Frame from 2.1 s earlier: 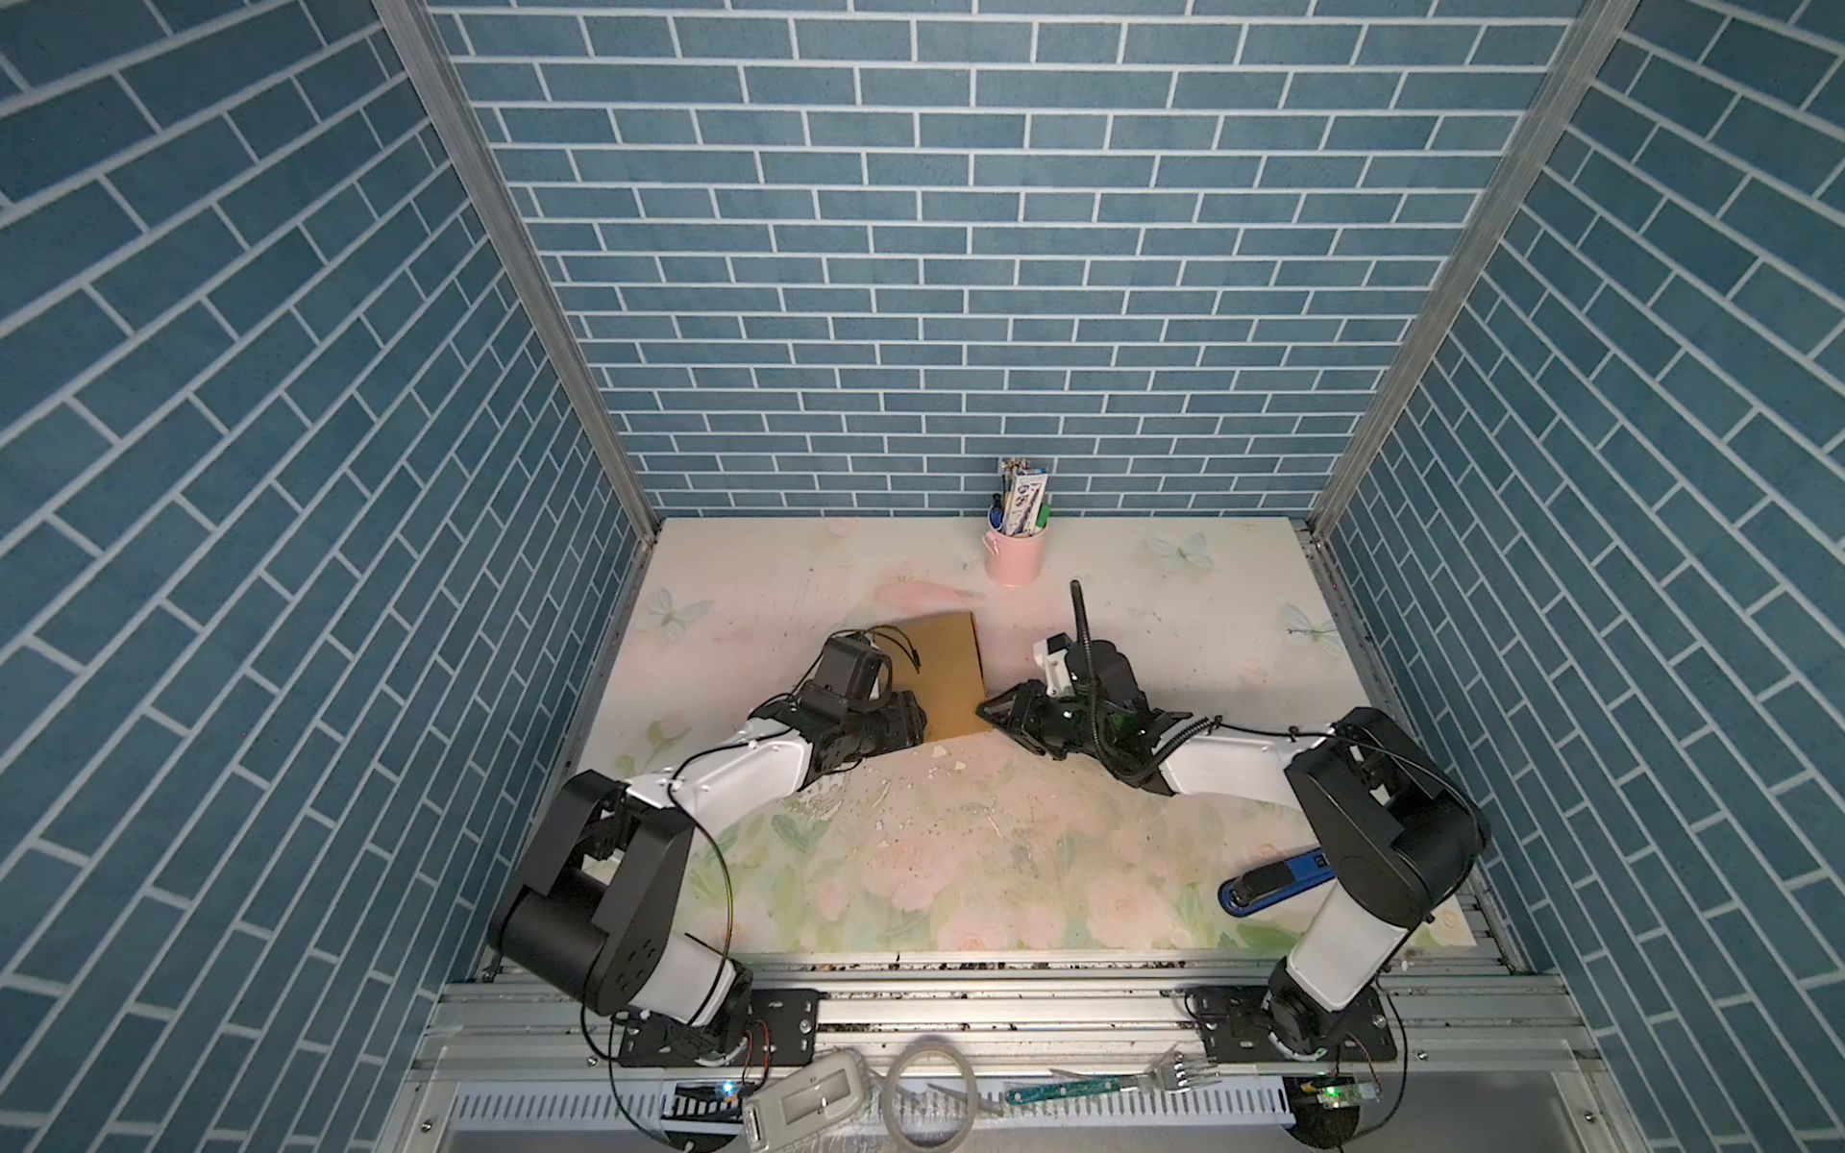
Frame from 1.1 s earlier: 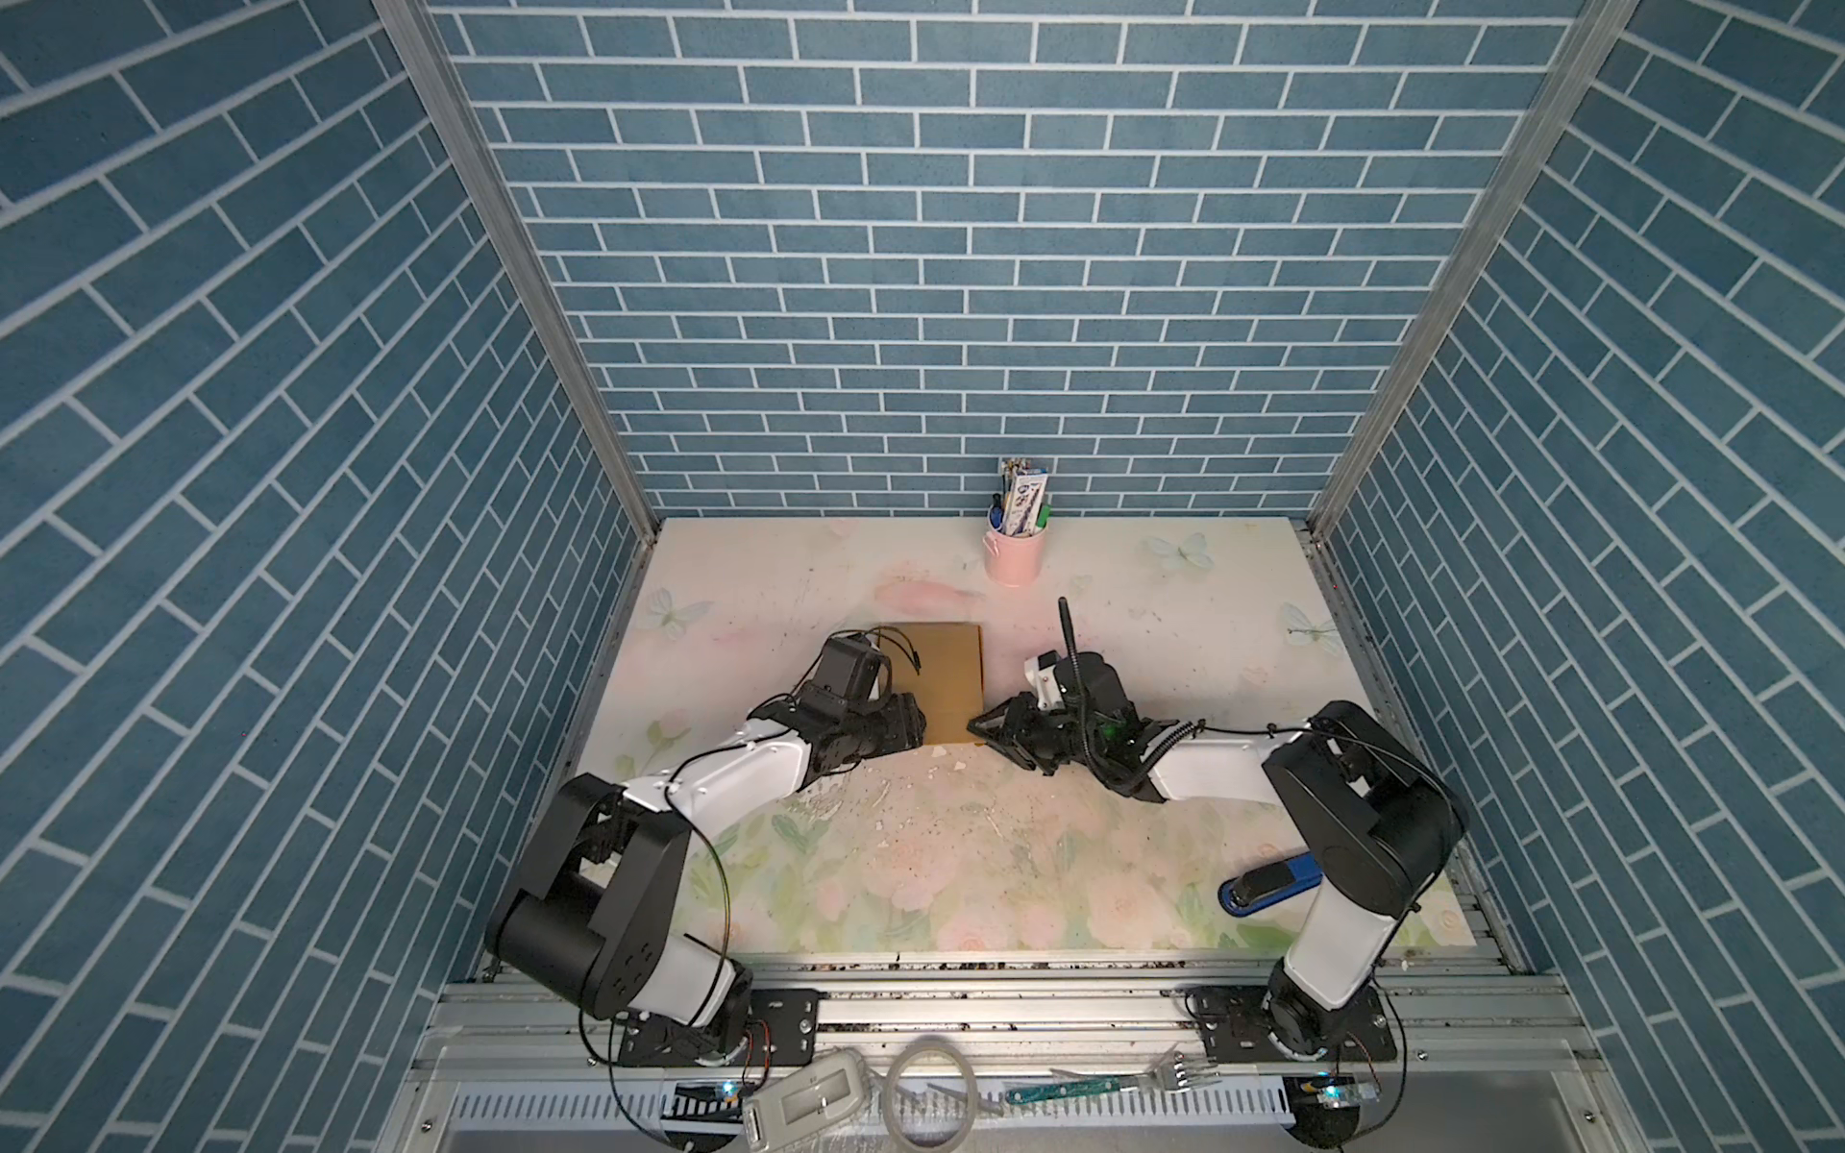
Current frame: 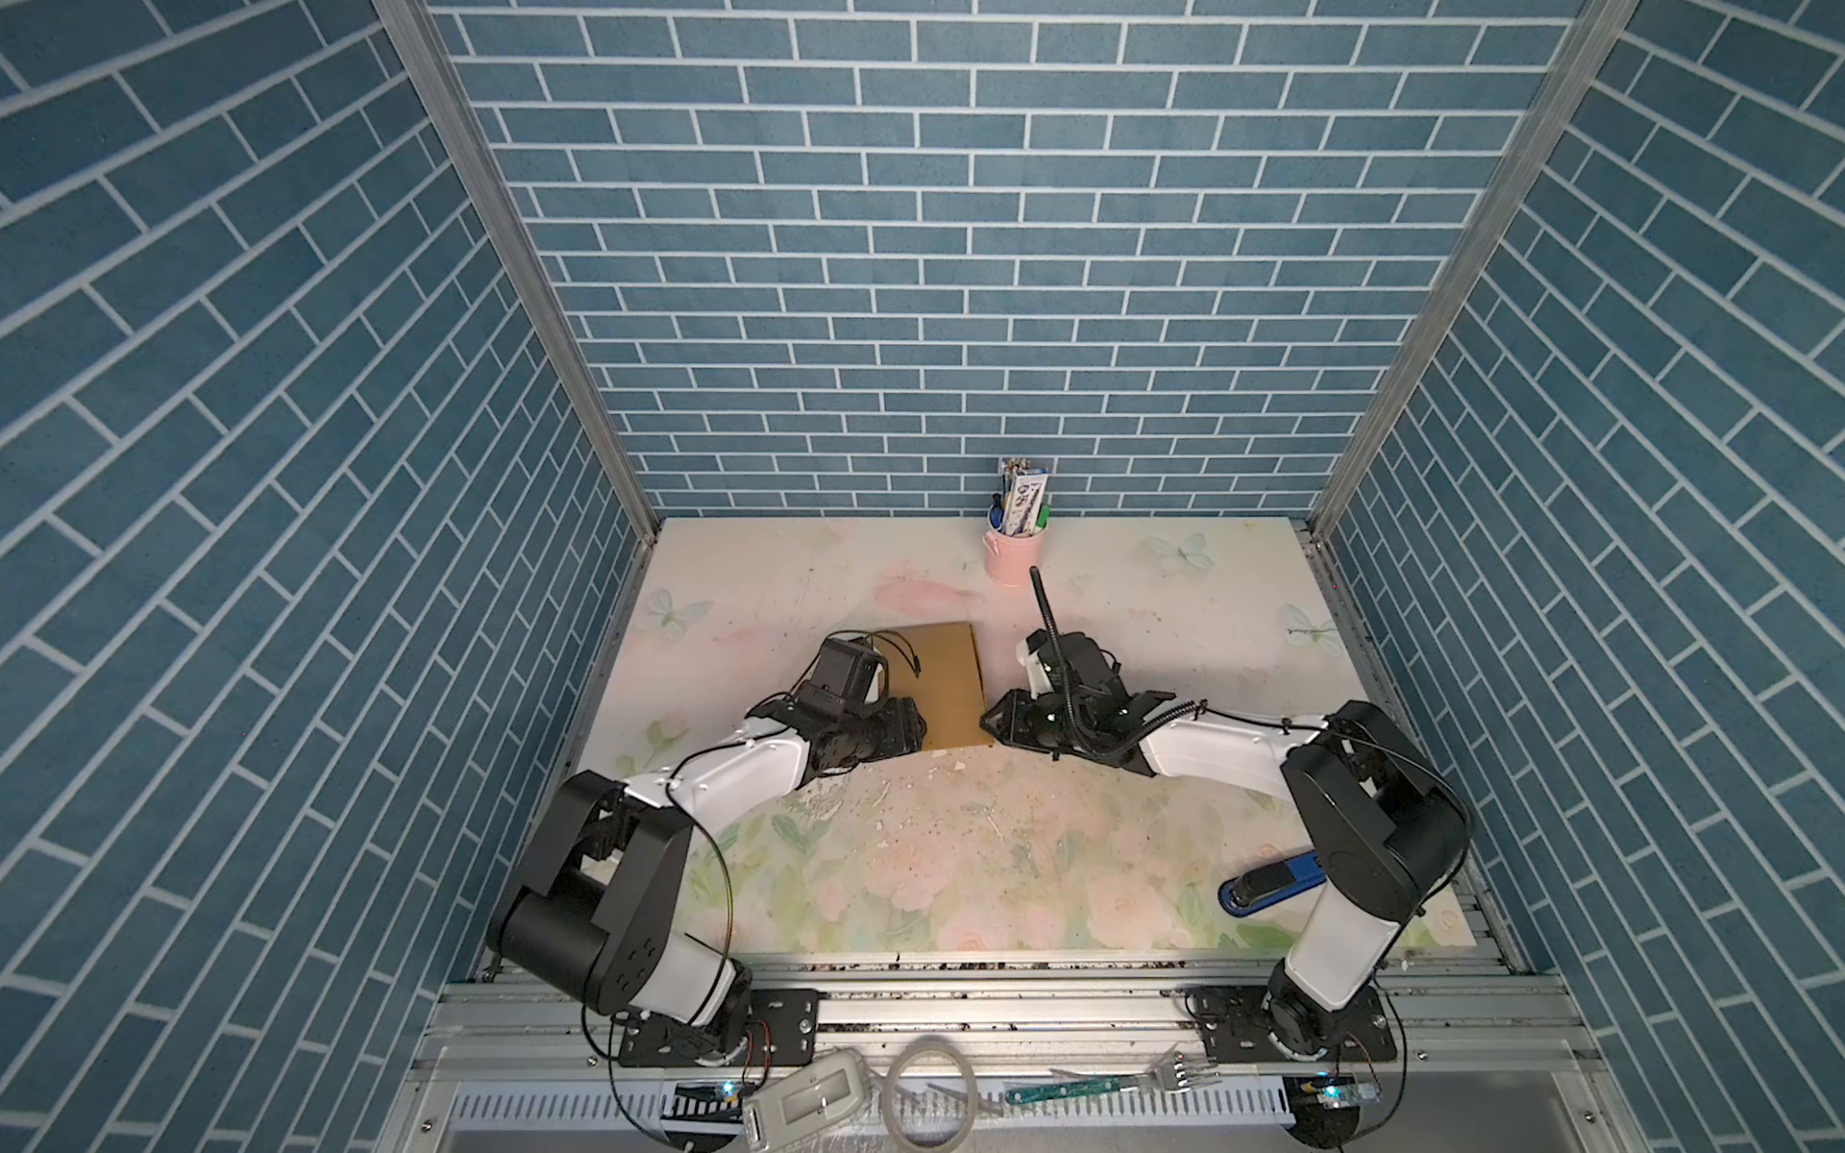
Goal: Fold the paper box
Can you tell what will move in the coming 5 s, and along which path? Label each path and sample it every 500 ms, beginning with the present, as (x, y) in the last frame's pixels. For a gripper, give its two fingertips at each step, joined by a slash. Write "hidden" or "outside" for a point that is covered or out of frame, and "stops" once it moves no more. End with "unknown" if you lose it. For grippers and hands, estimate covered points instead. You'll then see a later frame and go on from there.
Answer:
robot's left gripper: (882, 738)/(924, 728) (877, 742)/(919, 733) (854, 742)/(898, 734) (833, 779)/(877, 770) (836, 776)/(882, 771) (833, 773)/(879, 769) (824, 766)/(871, 758) (835, 763)/(873, 743) (851, 736)/(883, 718) (868, 689)/(902, 677) (872, 682)/(910, 675)

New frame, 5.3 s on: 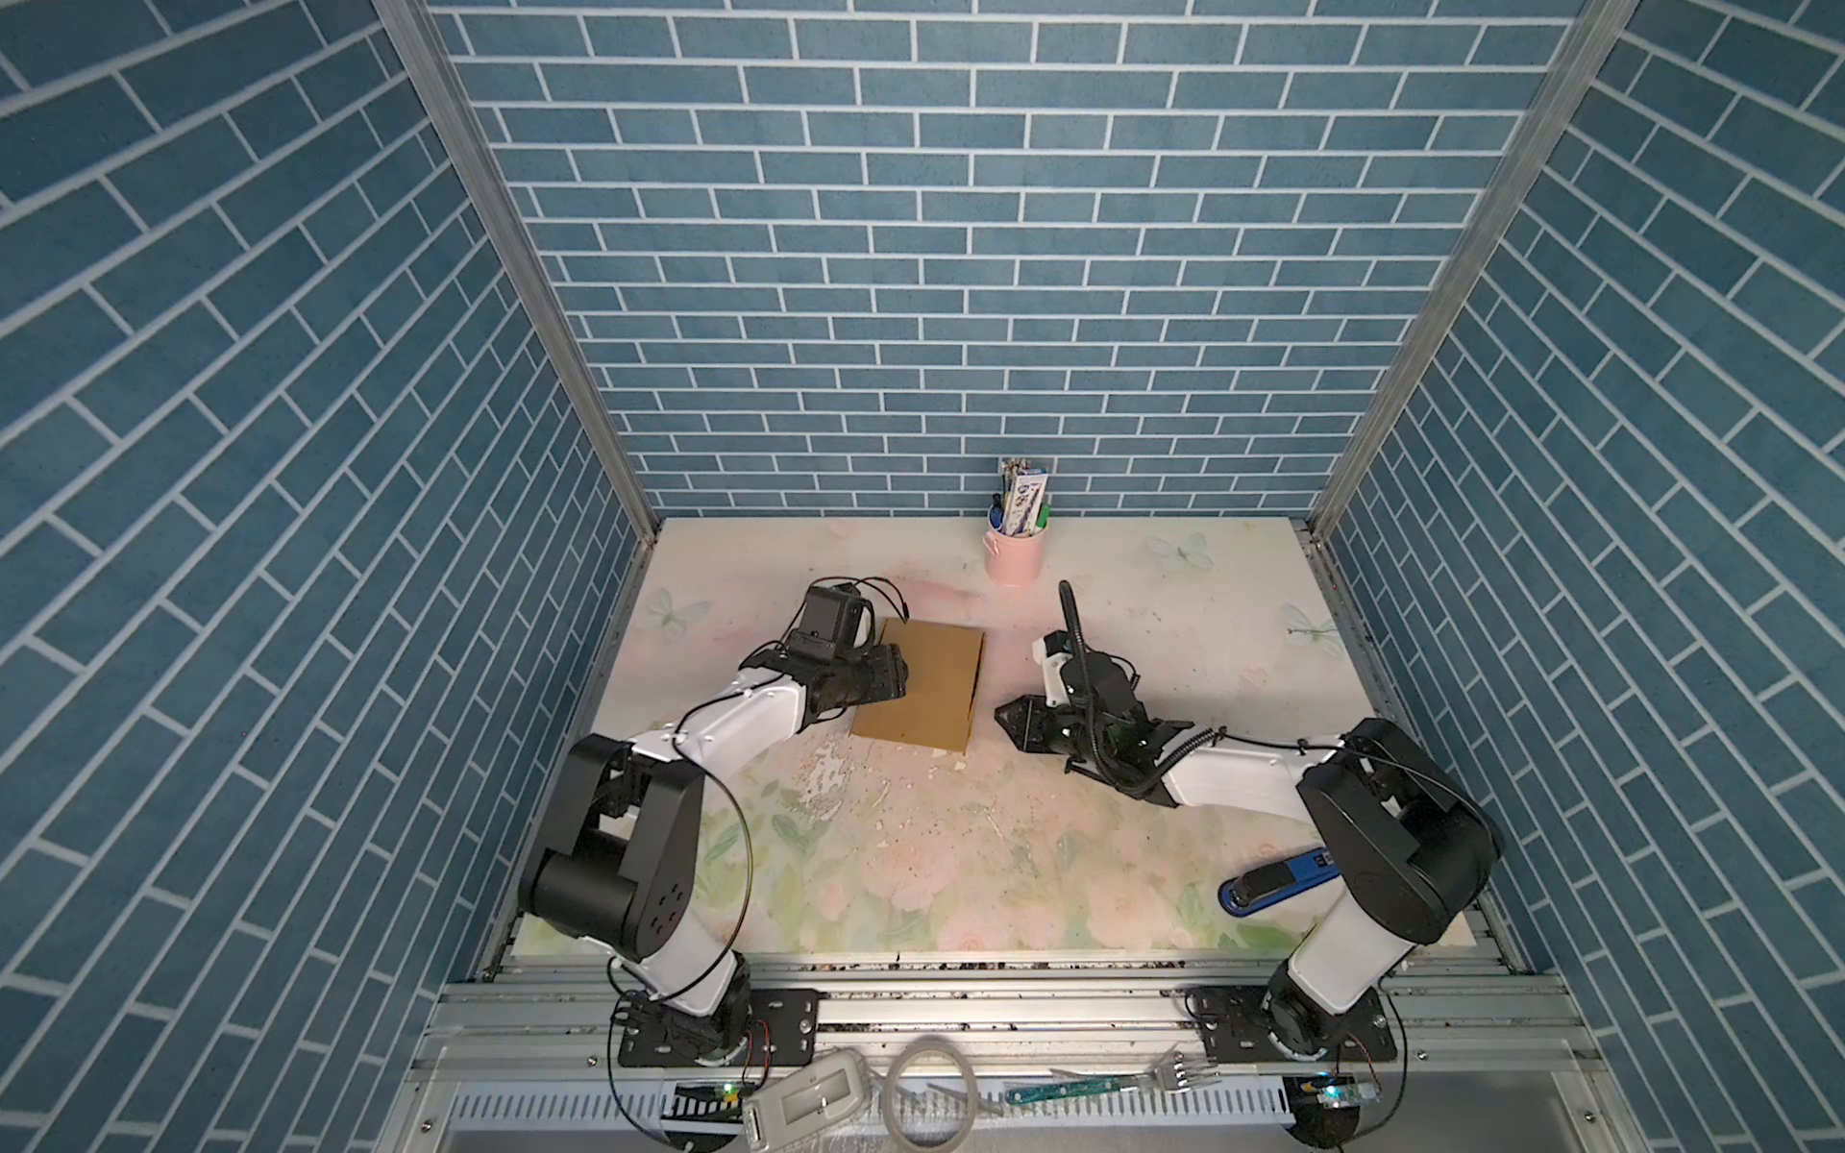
robot's left gripper: (866, 679)/(906, 671) (898, 674)/(939, 677) (924, 662)/(965, 672) (926, 672)/(967, 681) (929, 673)/(970, 682) (932, 675)/(972, 683) (935, 676)/(976, 683) (937, 677)/(977, 685) (937, 680)/(976, 687) (932, 688)/(972, 695) (925, 698)/(966, 705)

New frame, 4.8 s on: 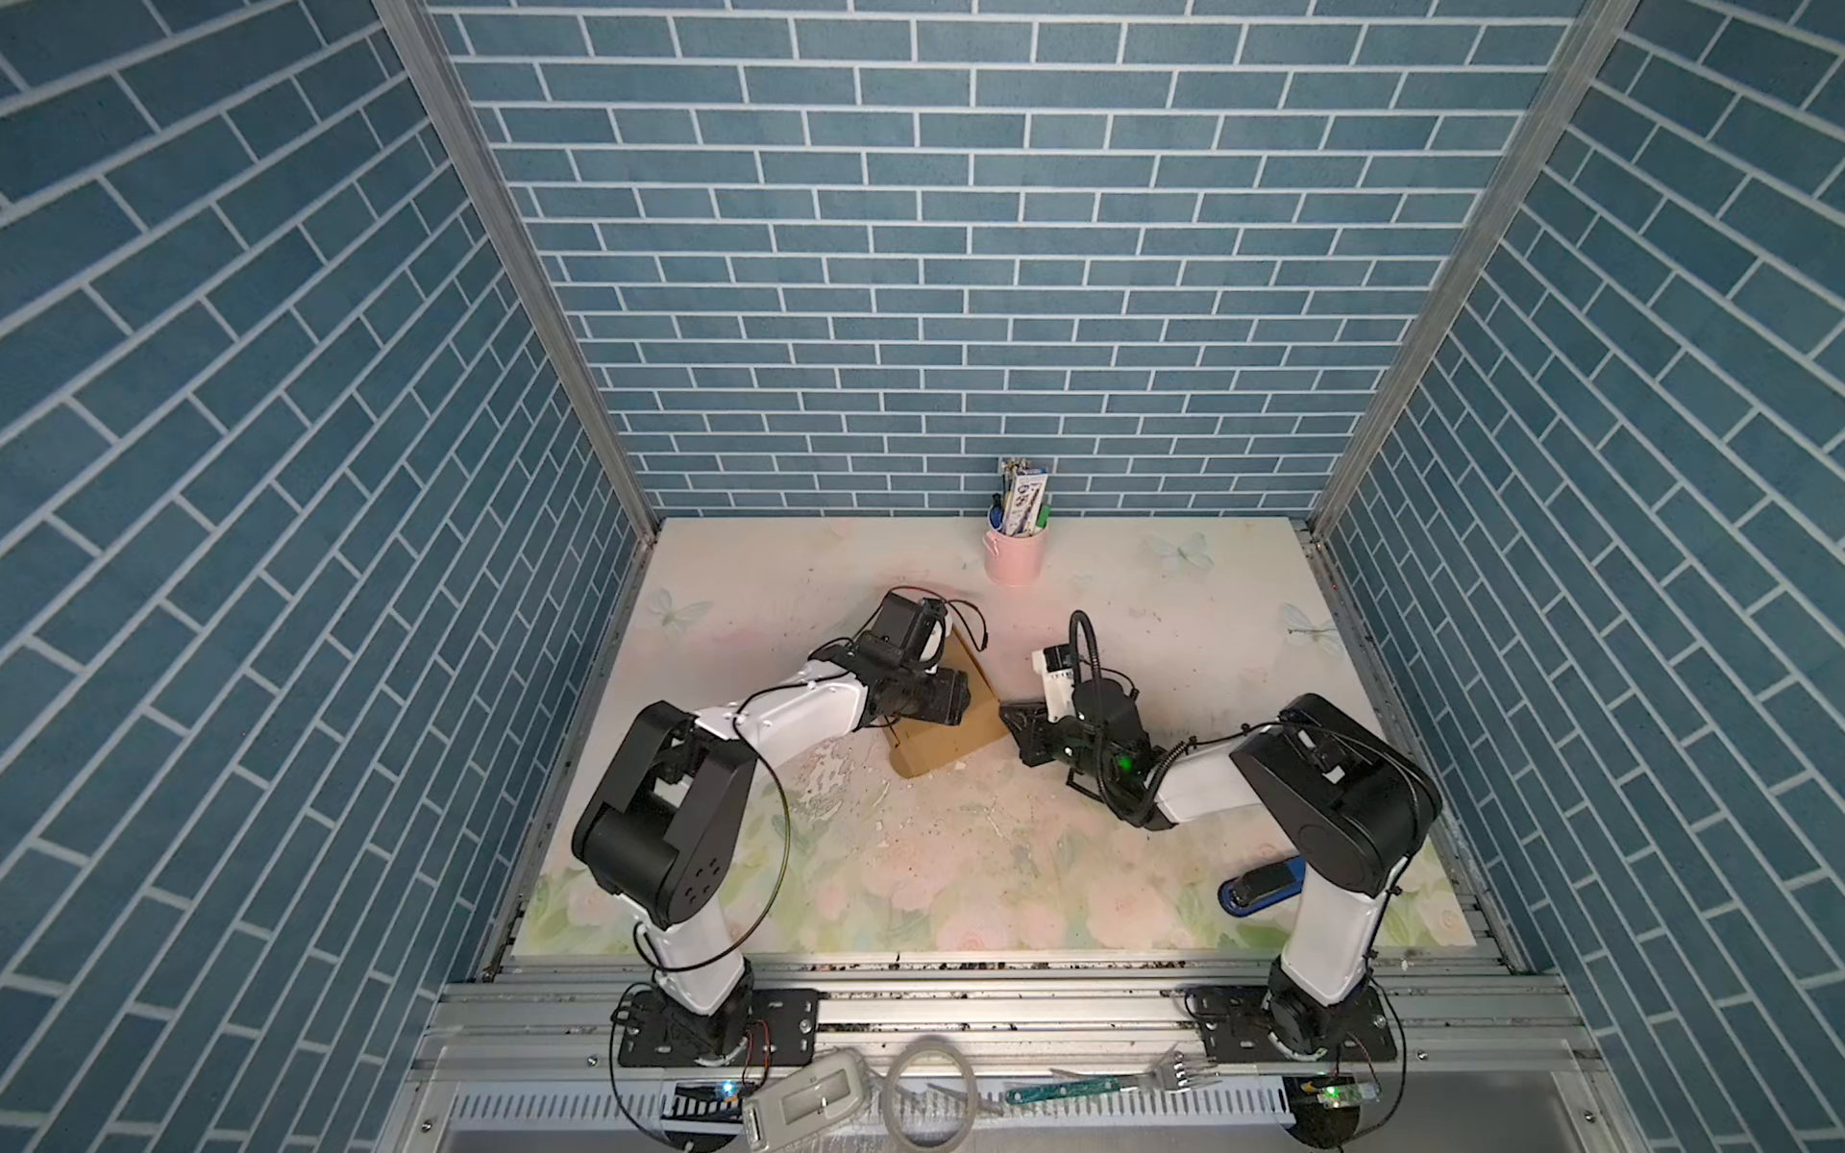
robot's left gripper: (927, 694)/(968, 701) (922, 704)/(963, 710) (917, 711)/(959, 717) (903, 705)/(952, 706) (839, 705)/(892, 695) (836, 711)/(889, 700) (845, 704)/(898, 700) stops
robot's right gripper: (1003, 712)/(1010, 710) (993, 697)/(999, 696) (985, 705)/(991, 704) (1018, 716)/(1024, 715) (986, 749)/(997, 746) (971, 790)/(981, 783) (969, 787)/(977, 779) (960, 778)/(962, 775) stops

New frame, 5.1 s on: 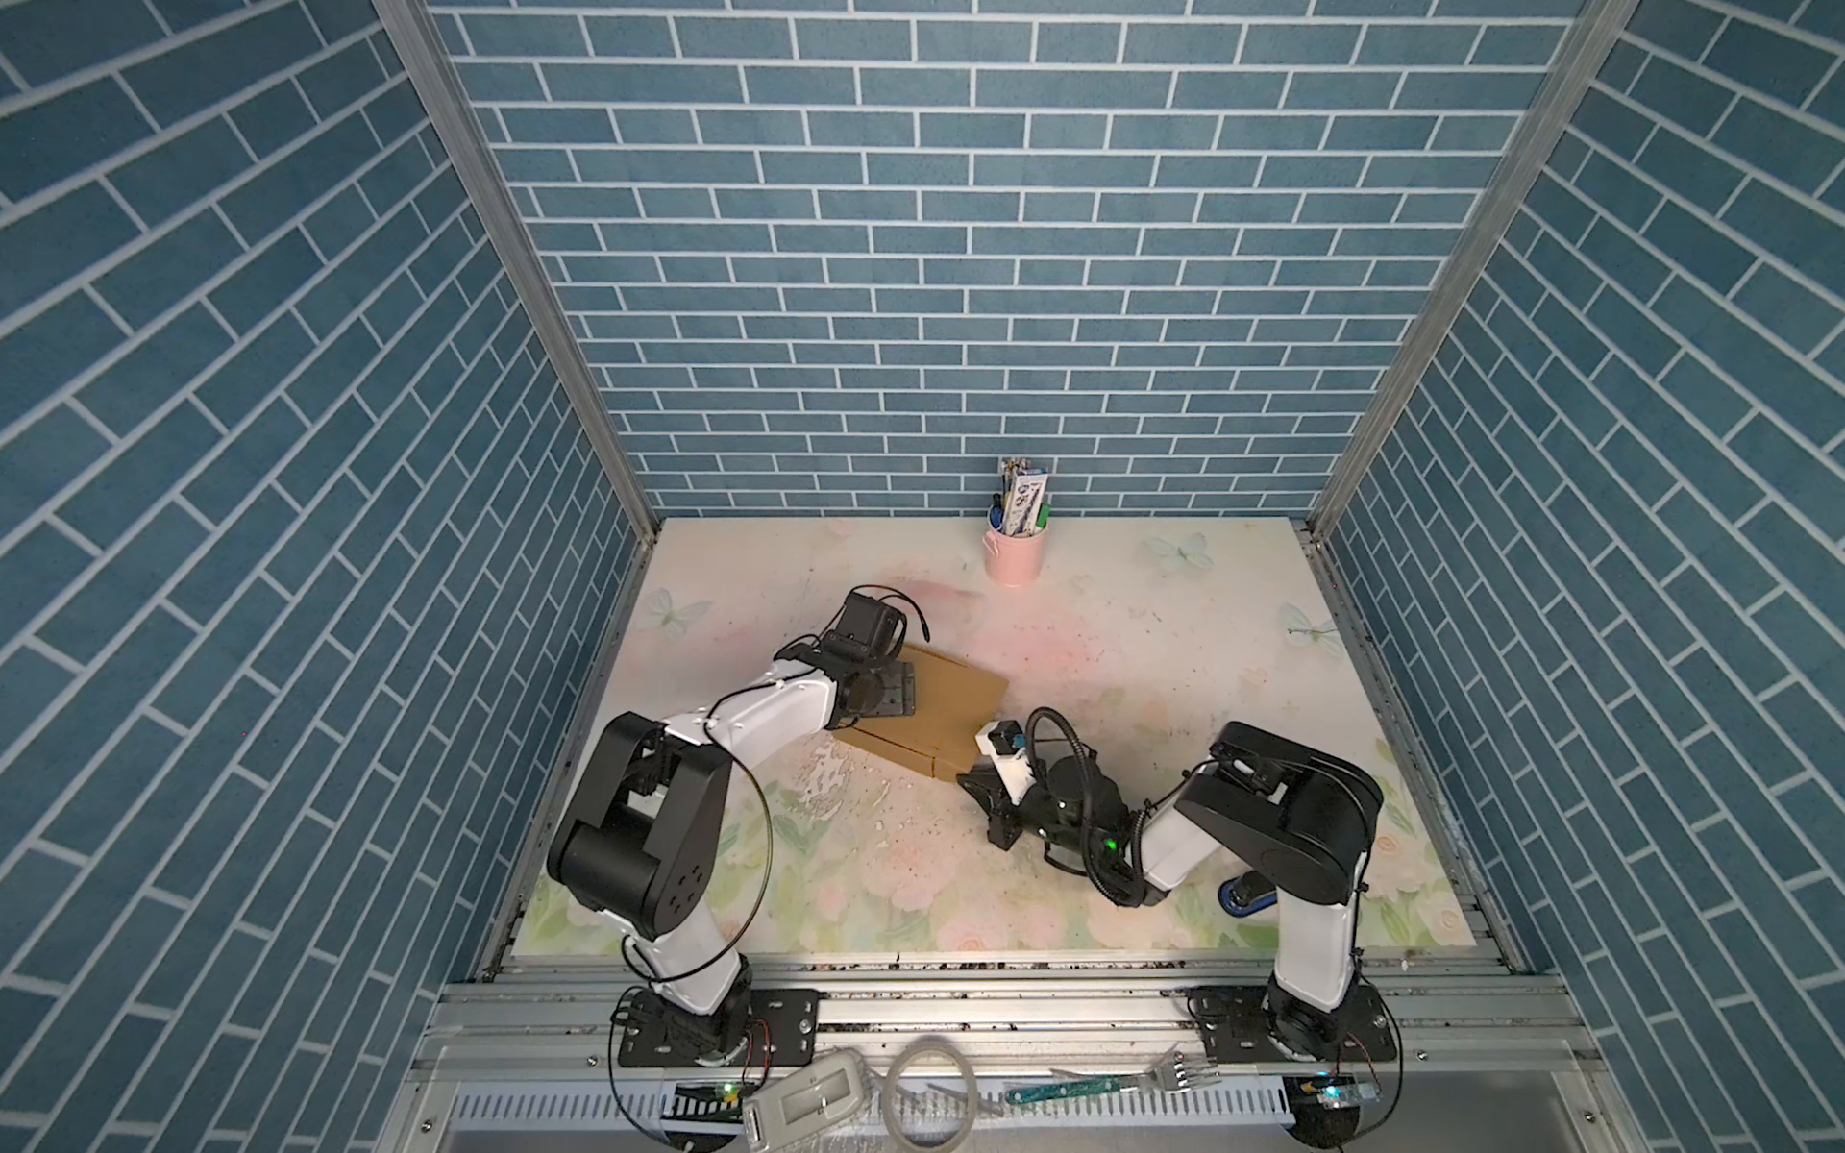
robot's left gripper: (853, 695)/(906, 693) (858, 693)/(910, 691) (863, 690)/(915, 688) (864, 689)/(916, 687) (873, 689)/(925, 688) (878, 690)/(929, 689) (884, 695)/(936, 695) (869, 695)/(928, 693) (817, 807)/(873, 801) (833, 770)/(886, 763) (828, 716)/(879, 705)
robot's right gripper: (958, 779)/(958, 779) (952, 788)/(952, 788) (948, 790)/(948, 790) (954, 783)/(954, 783) (944, 788)/(944, 788) (933, 794)/(938, 790) (954, 805)/(974, 788) (1023, 717)/(1047, 708) (1012, 672)/(1034, 667) (997, 644)/(1018, 637) (999, 653)/(1020, 646)

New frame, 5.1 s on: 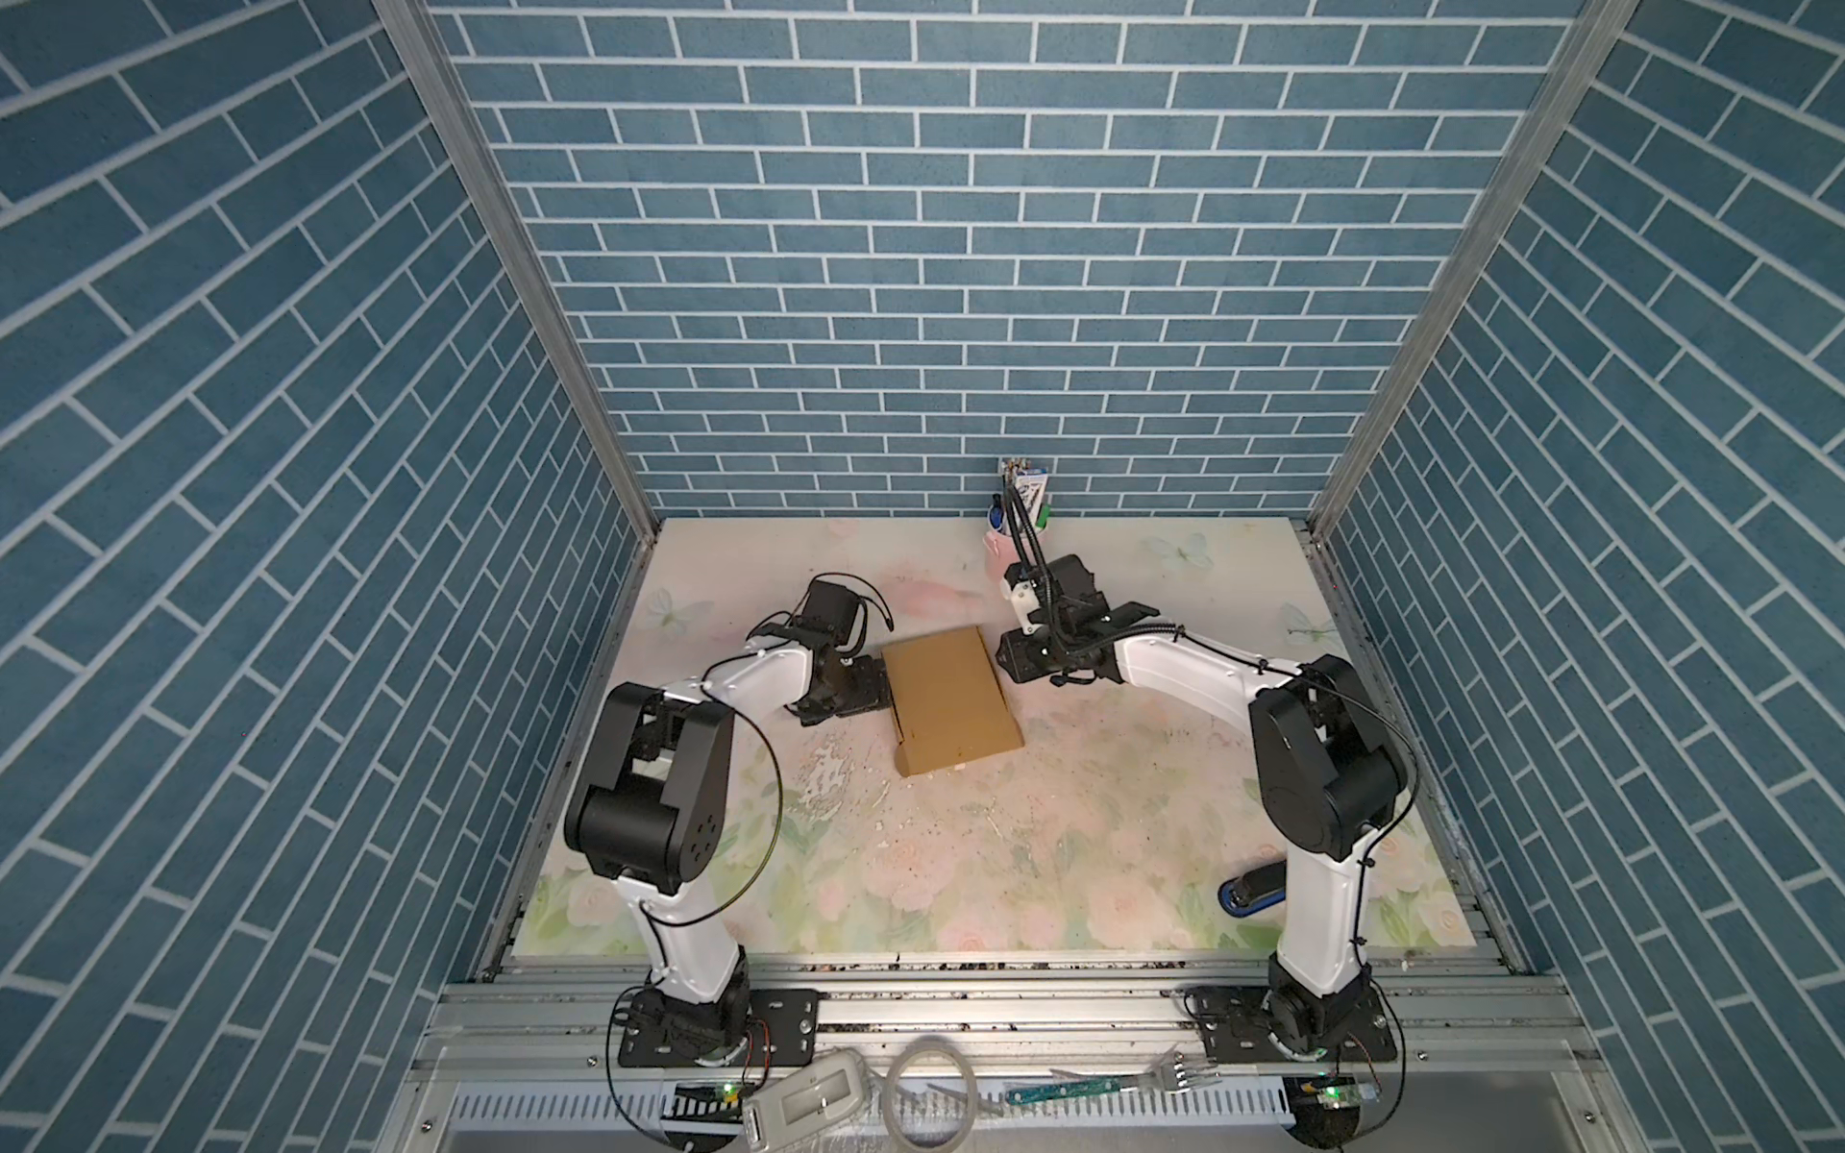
brown paper box: (951, 700) (966, 703) (961, 747) (983, 782) (987, 785) (979, 775) (977, 770) (977, 770) (967, 749) stops
robot's left gripper: (834, 709)/(884, 697) (856, 708)/(906, 700) (845, 767)/(897, 760) (834, 735)/(891, 730) (879, 732)/(934, 738) (932, 735)/(984, 751) (935, 728)/(986, 745) (937, 722)/(988, 737) (941, 691)/(992, 701) (938, 661)/(991, 667) (856, 755)/(910, 751)
robot's right gripper: (999, 658)/(1019, 651) (1011, 682)/(1030, 678) (1005, 723)/(1025, 719) (1035, 746)/(1056, 743) (1034, 758)/(1056, 756) (1027, 747)/(1050, 745) (1026, 718)/(1050, 717) (1056, 757)/(1080, 756) (1033, 784)/(1055, 784) (1021, 767)/(1042, 769) (1012, 779)/(1038, 781)

